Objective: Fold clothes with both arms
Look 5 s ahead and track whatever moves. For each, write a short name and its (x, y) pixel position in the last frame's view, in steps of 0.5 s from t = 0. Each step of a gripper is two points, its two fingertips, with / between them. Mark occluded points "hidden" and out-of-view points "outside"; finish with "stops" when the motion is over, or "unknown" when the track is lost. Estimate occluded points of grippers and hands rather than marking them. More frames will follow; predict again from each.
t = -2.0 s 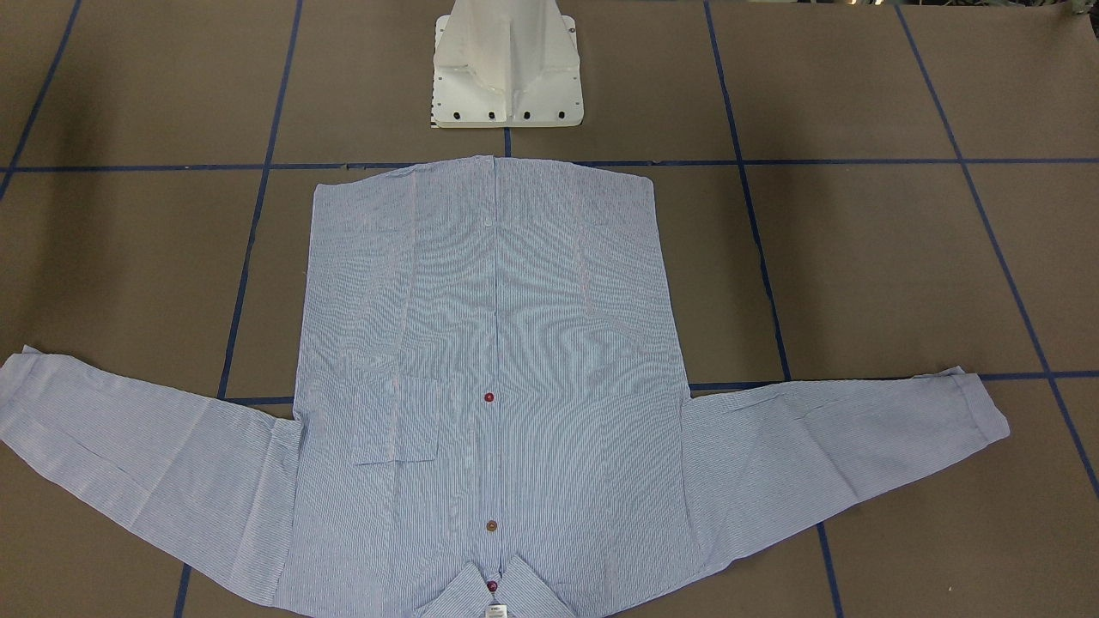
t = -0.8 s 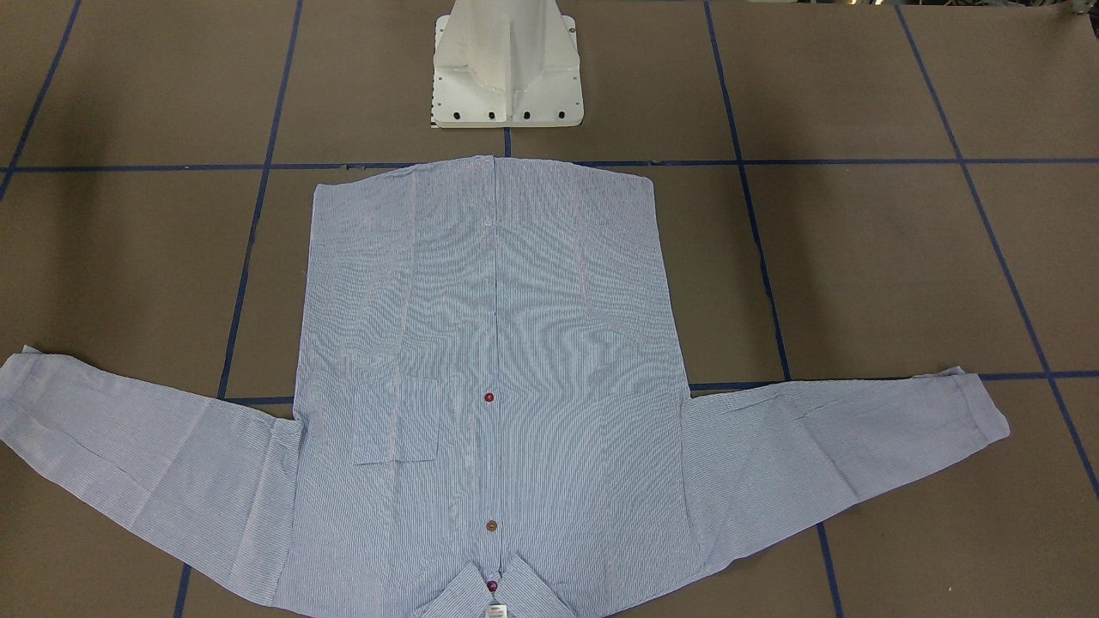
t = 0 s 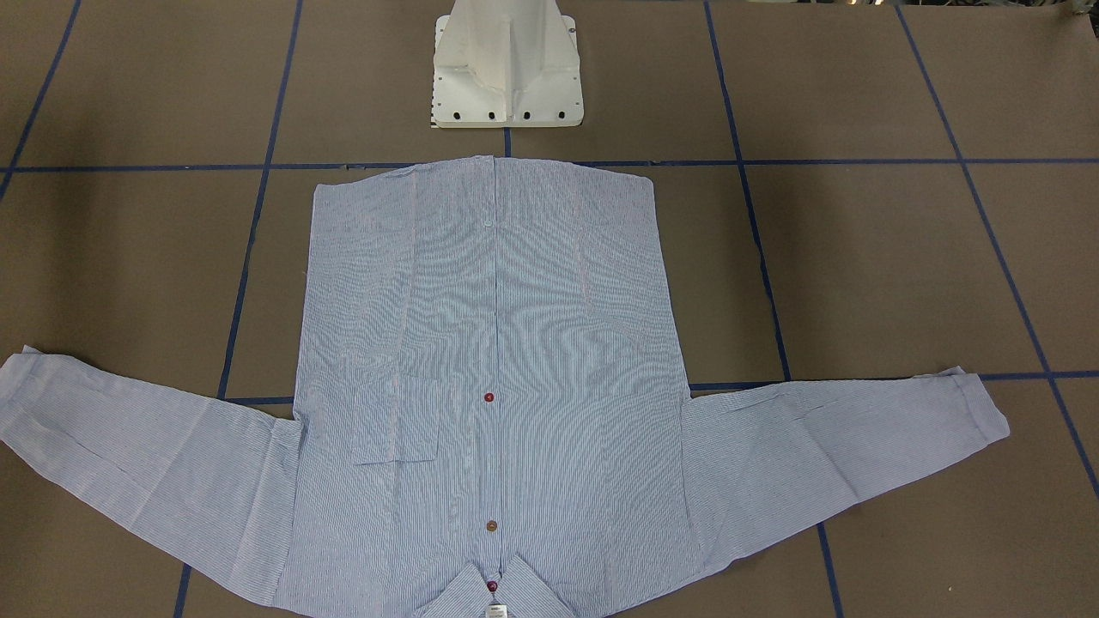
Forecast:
blue striped shirt: (488, 417) (488, 417) (488, 417) (488, 417) (488, 417) (488, 417) (488, 417) (490, 417) (501, 417) (511, 417) (523, 416)
robot's right gripper: outside outside (23, 331)/outside (22, 344)/outside (26, 366)/outside (37, 372)/outside (40, 368)/outside (32, 369)/(10, 369) (34, 371)/(33, 371) (114, 404)/(112, 404) (342, 412)/(340, 412)

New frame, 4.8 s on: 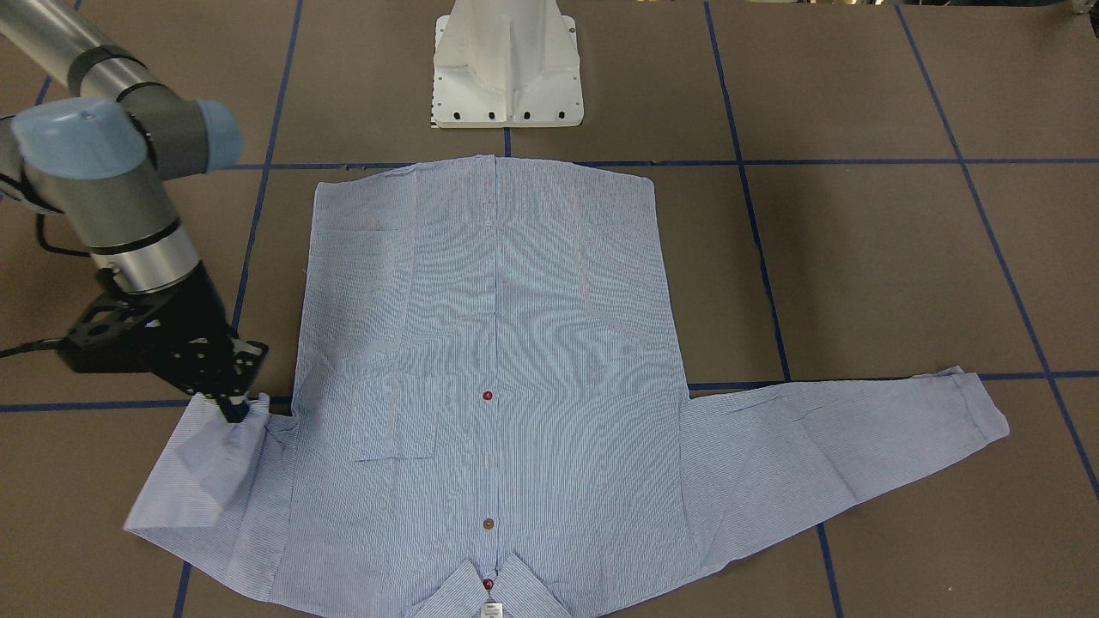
blue striped shirt: (517, 417) (529, 414) (538, 412) stops
robot's left gripper: outside outside outside outside outside outside outside/(1069, 294) (1071, 351)/(1005, 331) (998, 381)/(942, 370) (997, 382)/(942, 373) (993, 389)/(945, 382)
robot's right gripper: (239, 419)/(237, 419) (445, 421)/(443, 421) (566, 409)/(564, 409) (636, 388)/(609, 386) (646, 389)/(578, 379) (560, 401)/(482, 392) (321, 352)/(232, 359) (77, 317)/outside (16, 299)/outside stops

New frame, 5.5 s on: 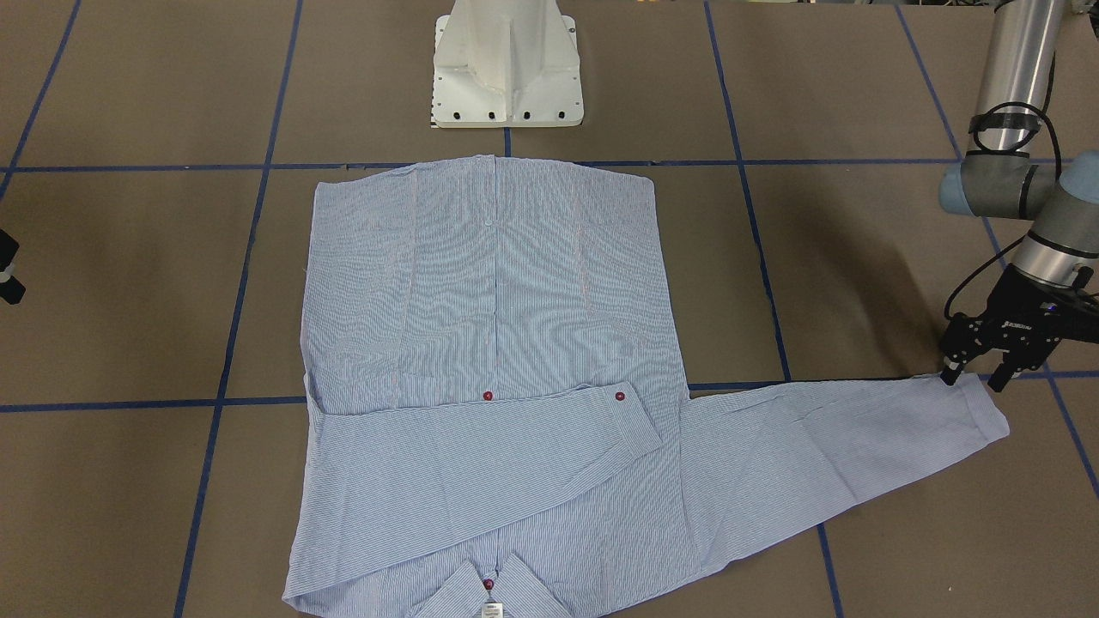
blue striped shirt: (541, 412) (541, 412) (541, 412) (539, 412) (529, 412) (519, 411) (511, 409) (502, 407) stops
robot's left gripper: (990, 391)/(946, 384) (979, 391)/(945, 386) (960, 388)/(957, 388) (931, 382)/(931, 382) (881, 409)/(880, 409) (691, 415)/(690, 415) (541, 403)/(540, 403) (467, 399)/(466, 399) (433, 382)/(433, 382) (413, 377)/(412, 377) (415, 369)/(375, 366)

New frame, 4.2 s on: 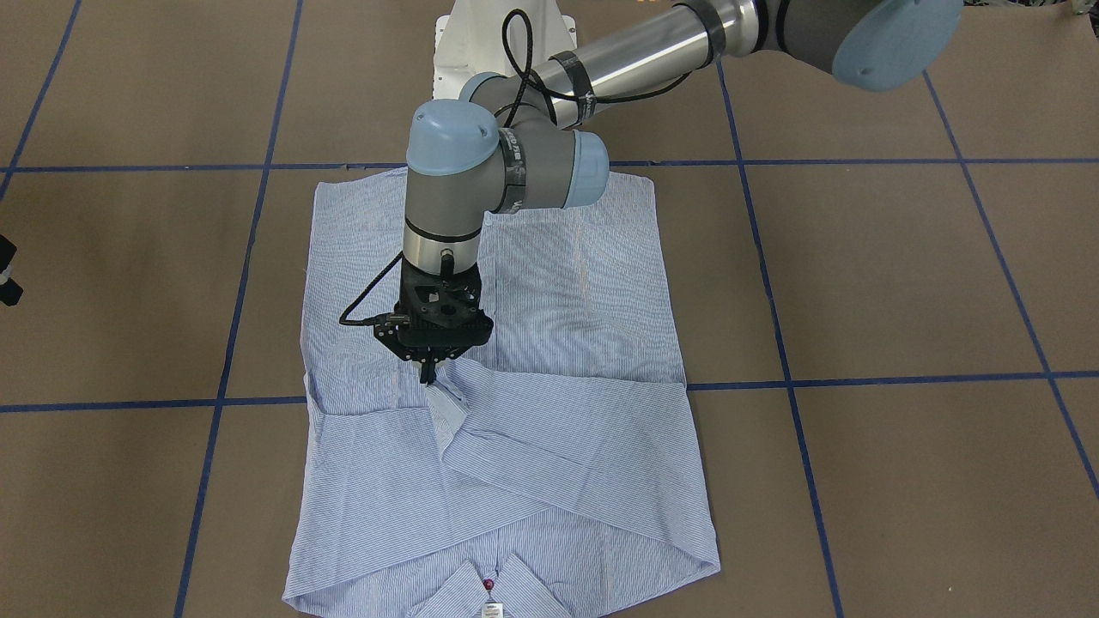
robot's left gripper: (425, 380)/(424, 380) (407, 375)/(405, 375) (427, 360)/(362, 352) (473, 309)/(403, 287) (589, 239)/(528, 206) (678, 218)/(621, 195) (669, 204)/(615, 192) (661, 197)/(609, 188) (659, 197)/(614, 192) stops
robot's right gripper: (13, 301)/outside (13, 301)/outside (21, 297)/outside (134, 262)/(54, 271) (252, 204)/(184, 206) (296, 178)/(235, 175) (305, 173)/(246, 169) stops

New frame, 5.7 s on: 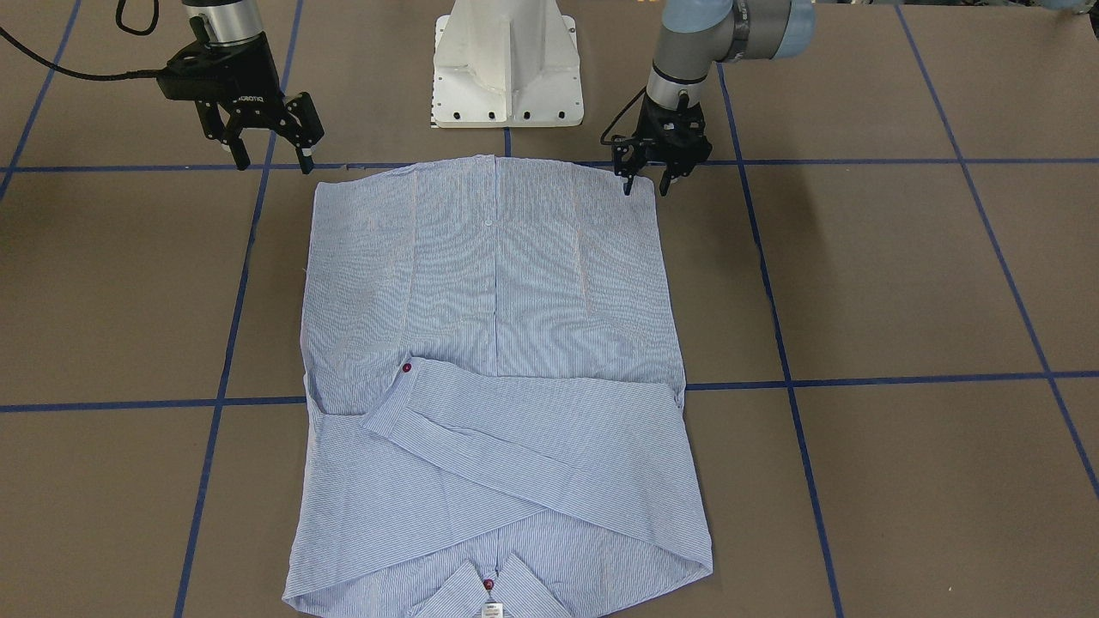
blue striped shirt: (495, 403) (495, 403) (495, 403) (495, 403) (495, 403) (495, 403) (495, 403) (495, 403) (495, 403) (495, 403) (494, 379)
robot's left gripper: (660, 195)/(626, 194) (657, 193)/(627, 193) (654, 191)/(627, 190) (650, 190)/(628, 189) (637, 188)/(637, 188) stops
robot's right gripper: (307, 174)/(248, 171) (307, 175)/(248, 171) (306, 176)/(247, 172) (306, 177)/(247, 173) (306, 180)/(247, 176) (322, 191)/(267, 189) (325, 191)/(297, 189) (317, 198)/(304, 197) (322, 199)/(307, 197) (325, 197)/(311, 195) (330, 195)/(321, 193)

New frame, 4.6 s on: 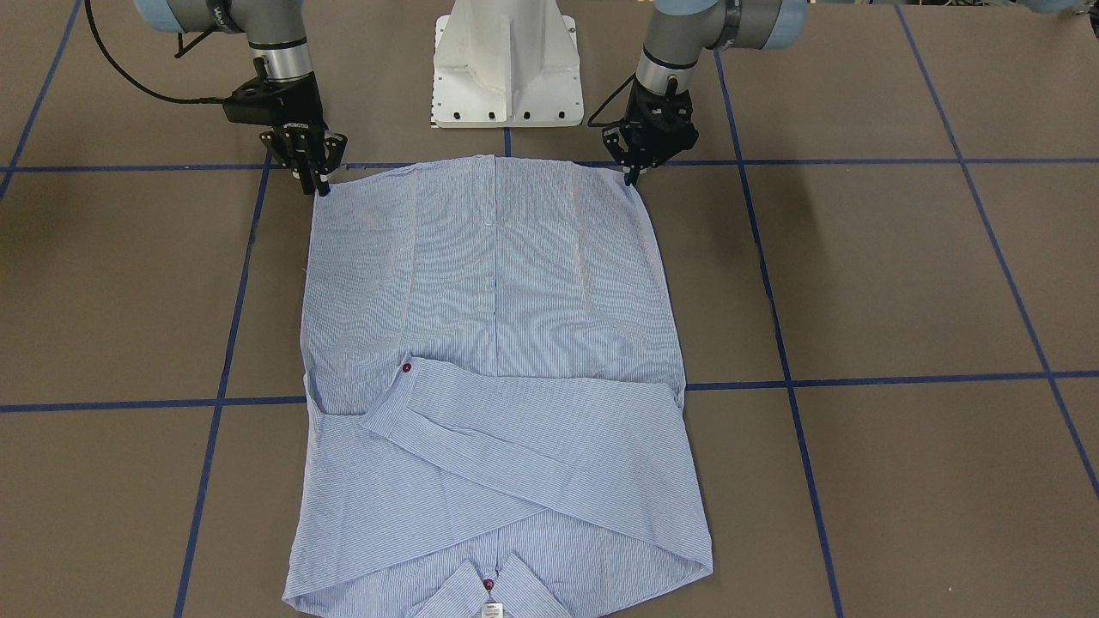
blue striped shirt: (495, 403) (493, 372) (492, 340) (492, 313) (497, 309) (501, 304) (509, 349) (513, 357) (511, 359) (506, 362) (503, 364)
robot's left gripper: (629, 186)/(628, 186) (629, 186)/(628, 185) (617, 155)/(616, 155) (630, 40)/(629, 40) (643, 65)/(642, 64) (660, 179)/(658, 179) (672, 268)/(671, 267) (667, 350)/(666, 350) (694, 405)/(693, 405) (703, 418)/(702, 418) (701, 420)/(699, 419)
robot's right gripper: (326, 196)/(312, 195) (328, 194)/(325, 193) (327, 163)/(326, 163) (307, 68)/(307, 68) (284, 75)/(283, 75) (297, 192)/(296, 191) (302, 284)/(301, 283) (310, 372)/(309, 371) (311, 423)/(310, 422) (288, 434)/(287, 434) (291, 434)/(287, 434)

